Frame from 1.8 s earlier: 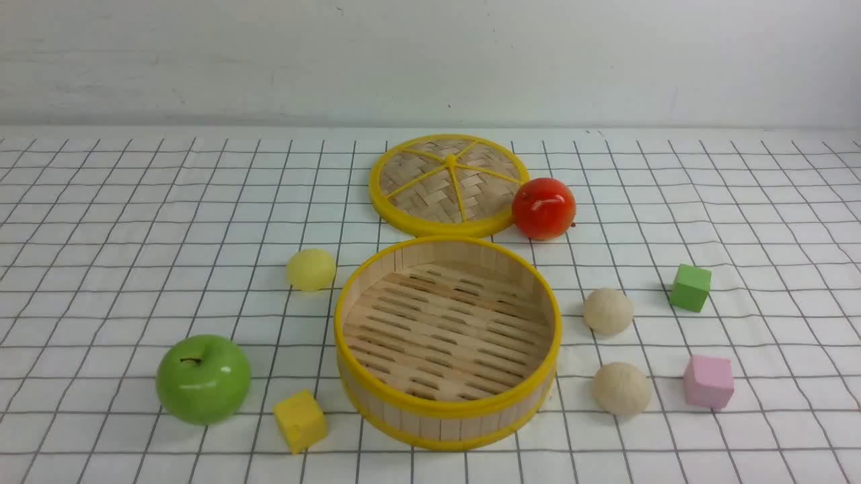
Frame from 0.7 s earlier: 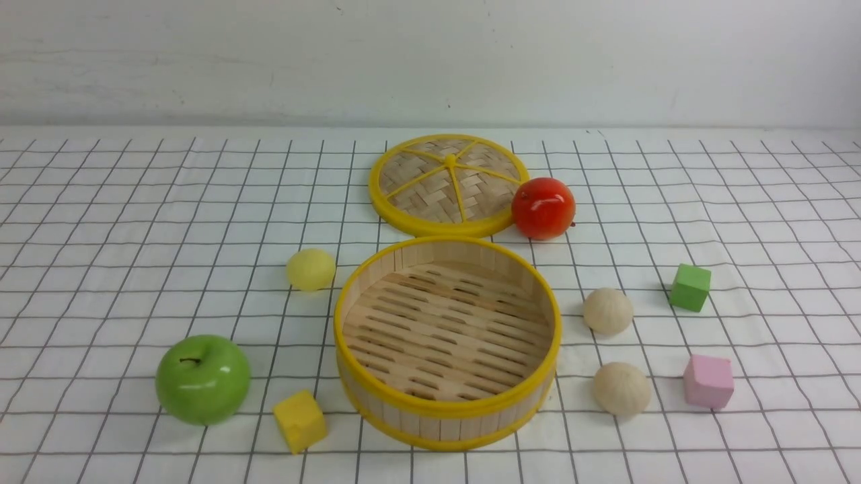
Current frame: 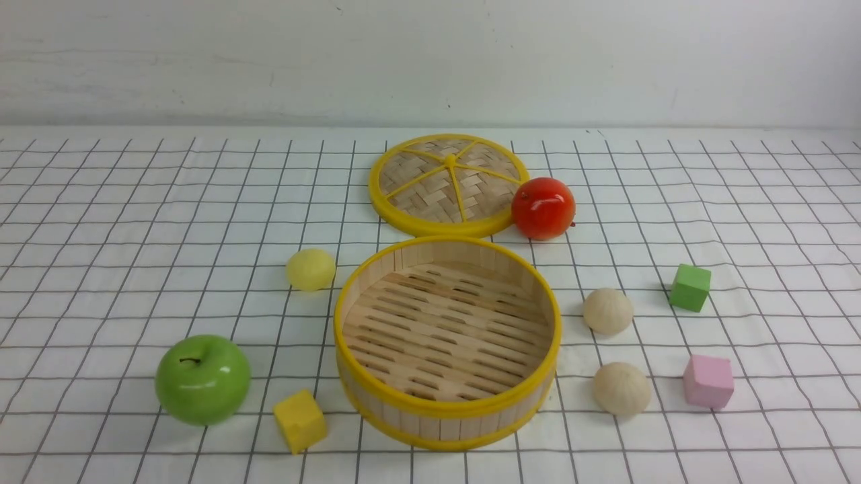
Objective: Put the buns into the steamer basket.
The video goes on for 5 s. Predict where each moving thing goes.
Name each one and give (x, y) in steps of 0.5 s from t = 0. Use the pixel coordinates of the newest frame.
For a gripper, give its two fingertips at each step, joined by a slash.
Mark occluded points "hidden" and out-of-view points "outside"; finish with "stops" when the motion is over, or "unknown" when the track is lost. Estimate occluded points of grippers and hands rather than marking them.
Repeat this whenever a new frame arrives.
yellow bun: (311, 270) (311, 270) (311, 270) (311, 270) (311, 270) (312, 272) (310, 255) (352, 220) (423, 269) (440, 305) (441, 304)
robot's left gripper: outside outside (87, 259)/(121, 252) (260, 239)/(284, 238) (296, 236)/(319, 238) (301, 261)/(323, 262) (312, 262)/(312, 262) (326, 166)/(326, 166) (441, 288)/(443, 288) (404, 254)/(463, 259) outside

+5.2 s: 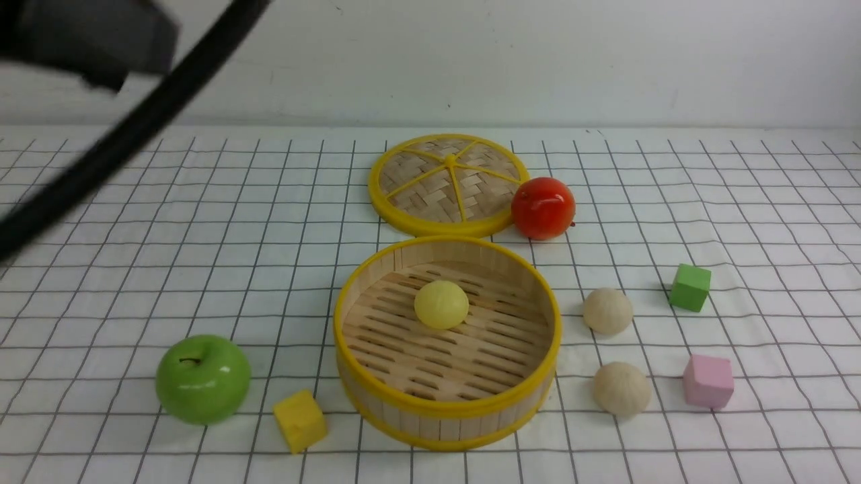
robot's left gripper: (117, 35)/(166, 34) outside outside outside outside outside stops
robot's right gripper: outside outside outside outside outside outside outside outside outside (739, 325)/(769, 331) (617, 363)/(643, 362)

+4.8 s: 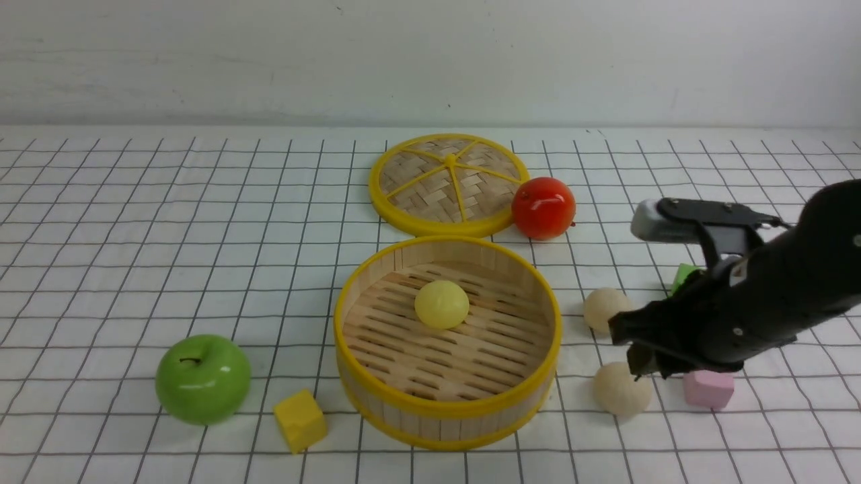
white bun: (622, 389) (622, 389) (576, 360) (530, 332) (485, 318) (443, 364) stops
white bun: (608, 311) (608, 311) (608, 311) (608, 311) (608, 311) (608, 311) (608, 311) (608, 311) (605, 312) (571, 283) (520, 292)
robot's right gripper: (632, 363)/(658, 362) (611, 365)/(636, 363) (624, 379)/(634, 378) (622, 348)/(624, 348) (475, 305)/(477, 305) (433, 344)/(460, 339) (570, 257)/(607, 253) (606, 290)/(630, 290) (603, 299)/(614, 300) (613, 247)/(614, 247) (505, 290)/(508, 290)

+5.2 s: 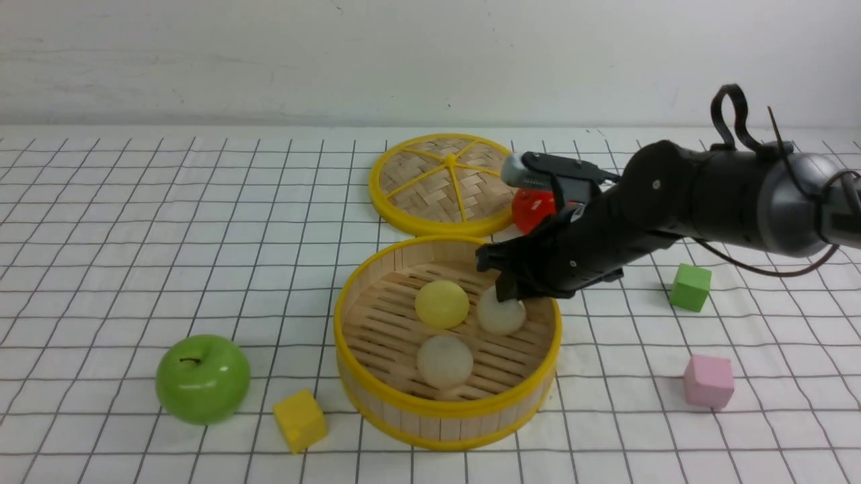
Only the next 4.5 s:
robot's right gripper: (499, 291)/(511, 292) (484, 258)/(537, 263) (629, 152)/(703, 157) (849, 329)/outside outside outside outside outside stops

